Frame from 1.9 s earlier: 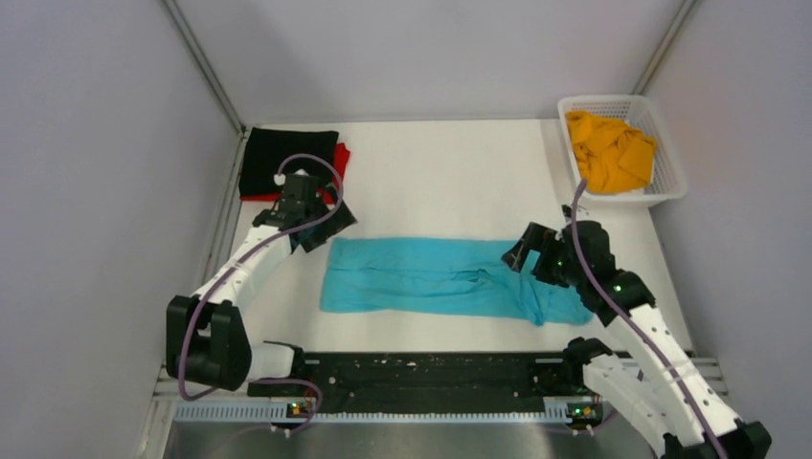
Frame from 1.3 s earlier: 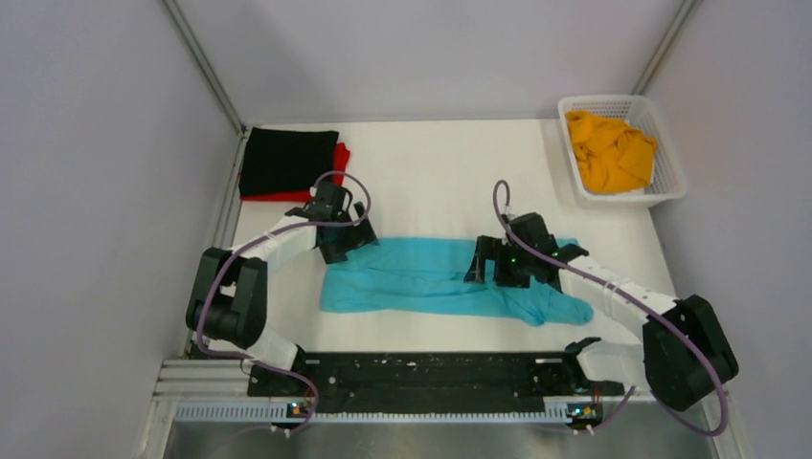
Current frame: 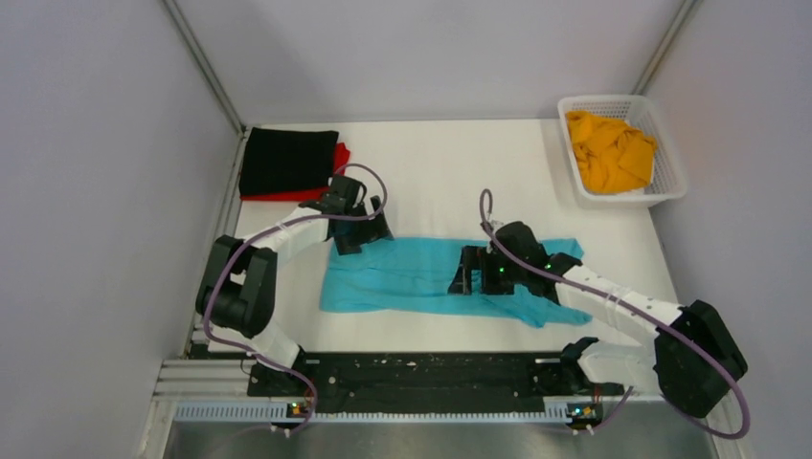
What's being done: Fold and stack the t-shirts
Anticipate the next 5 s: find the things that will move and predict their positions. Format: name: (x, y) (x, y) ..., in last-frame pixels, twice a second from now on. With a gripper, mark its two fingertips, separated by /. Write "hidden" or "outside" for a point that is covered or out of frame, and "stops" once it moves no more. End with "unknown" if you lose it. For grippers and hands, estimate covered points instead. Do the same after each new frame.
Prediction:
turquoise t-shirt: (454, 278) (454, 278) (449, 265) (441, 225) (439, 216) (439, 216) (439, 216) (440, 218) (443, 235) (446, 241) (447, 228)
robot's left gripper: (361, 250)/(391, 238) (363, 250)/(393, 238) (366, 265)/(395, 252) (404, 291)/(433, 278) (418, 278)/(448, 265) (358, 287)/(390, 275) (371, 298)/(393, 291) (386, 293)/(387, 293) (391, 312)/(391, 312) (398, 332)/(398, 332) (402, 297)/(402, 297)
robot's right gripper: (449, 290)/(478, 290) (473, 269)/(505, 277) (493, 244)/(519, 265) (442, 150)/(467, 156) (438, 148)/(462, 144) (445, 177)/(476, 171) (439, 288)/(464, 285) (449, 310)/(462, 309) (458, 327)/(458, 327) (468, 349)/(469, 349) (464, 316)/(465, 316)

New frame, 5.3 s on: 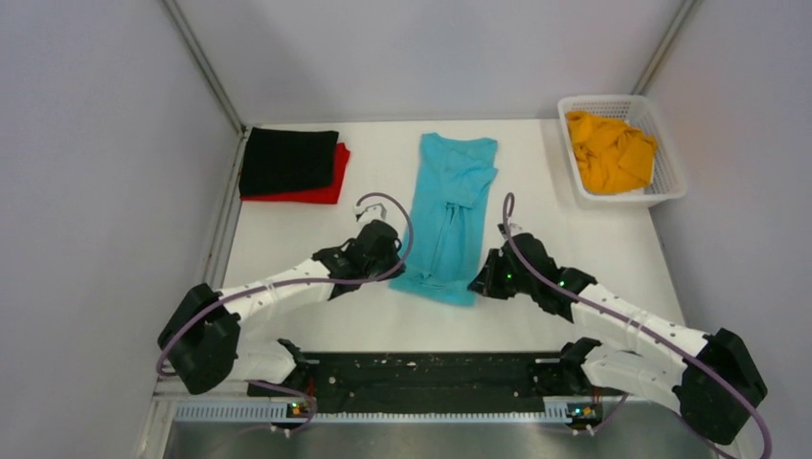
turquoise t-shirt: (448, 219) (449, 209) (449, 204) stops
robot's left gripper: (402, 265)/(402, 265) (415, 222)/(415, 222) (417, 207)/(417, 207) (408, 202)/(428, 198) (381, 223)/(411, 216) (369, 272)/(398, 262) (366, 272)/(396, 262) (374, 247)/(403, 237) (385, 241)/(399, 236) (396, 239)/(396, 239) (397, 239)/(397, 239)
robot's right gripper: (470, 286)/(470, 286) (483, 246)/(483, 247) (484, 227)/(484, 227) (480, 209)/(489, 212) (478, 224)/(505, 232) (424, 221)/(447, 220) (398, 190)/(421, 192) (436, 203)/(464, 203) (465, 254)/(489, 256) (463, 259)/(476, 261) (462, 261)/(463, 261)

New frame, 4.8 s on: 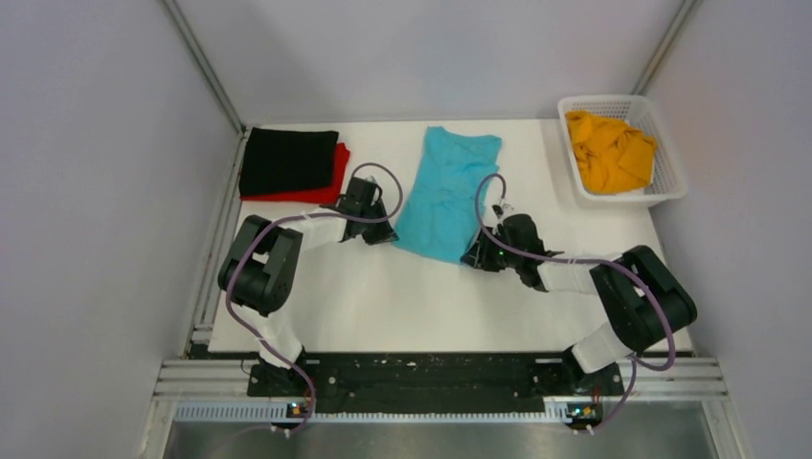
turquoise t-shirt: (447, 197) (450, 221) (455, 253) (454, 263) (459, 239) (462, 228) (462, 220) (463, 218) (463, 219) stops
robot's left gripper: (396, 238)/(396, 238) (392, 253)/(392, 253) (406, 300)/(406, 300) (393, 310)/(393, 310) (401, 241)/(401, 241) (414, 198)/(414, 198) (422, 173)/(422, 173) (420, 173)/(433, 169) (418, 178)/(446, 171) (442, 175)/(467, 167) (439, 186)/(461, 175)
robot's right gripper: (462, 259)/(468, 259) (472, 279)/(473, 279) (480, 331)/(480, 331) (488, 333)/(488, 333) (499, 282)/(499, 282) (517, 230)/(517, 231) (520, 209)/(520, 209) (517, 201)/(523, 204) (492, 183)/(518, 195) (474, 188)/(497, 199) (474, 188)/(496, 197)

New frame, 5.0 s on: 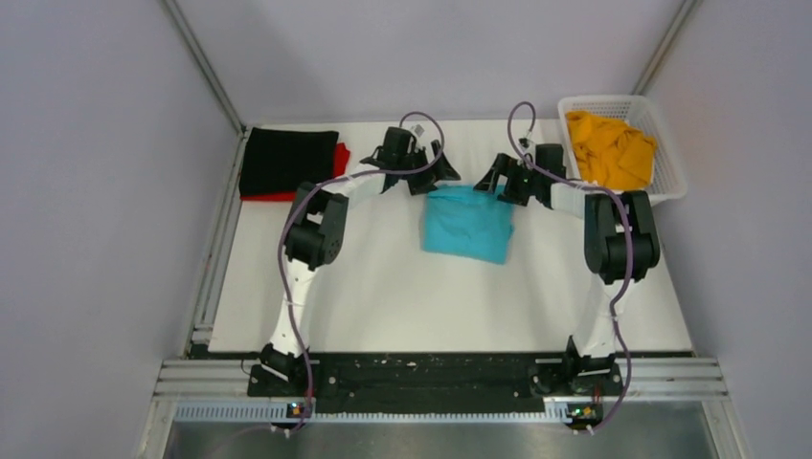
turquoise t-shirt: (468, 223) (469, 223) (469, 223) (470, 223) (470, 227) (464, 248) (463, 254) (463, 254) (447, 241) (424, 222) (371, 173)
robot's left gripper: (437, 189)/(459, 178) (413, 204)/(440, 196) (425, 261)/(444, 257) (435, 250)/(437, 249) (430, 252)/(430, 252) (420, 283)/(427, 282) (395, 262)/(427, 258) (407, 247)/(438, 242) (450, 244)/(450, 244) (398, 205)/(398, 205) (333, 150)/(333, 150)
robot's right gripper: (475, 188)/(497, 196) (499, 197)/(527, 203) (498, 257)/(517, 264) (503, 255)/(510, 258) (512, 258)/(512, 258) (514, 288)/(517, 290) (521, 247)/(550, 257) (527, 243)/(558, 254) stops

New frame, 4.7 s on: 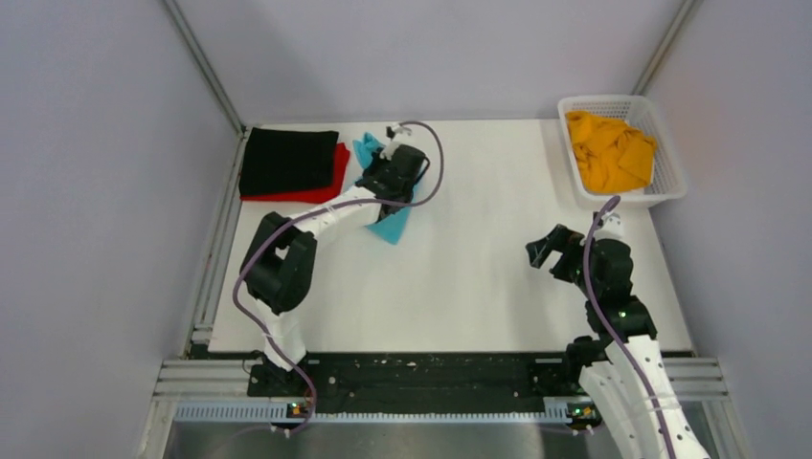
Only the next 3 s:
turquoise t-shirt: (387, 189) (357, 159) (327, 129) (305, 135) (294, 147) stops
robot's left gripper: (366, 173)/(366, 173) (317, 132)/(318, 132) (310, 111)/(310, 111) (286, 122)/(286, 122) (250, 130)/(283, 127) (280, 142)/(311, 133) (334, 219)/(363, 212)
robot's right gripper: (529, 244)/(561, 255) (531, 244)/(563, 255) (534, 244)/(567, 257) (535, 254)/(569, 268) (543, 250)/(578, 266) (542, 245)/(576, 259) (545, 244)/(578, 258)

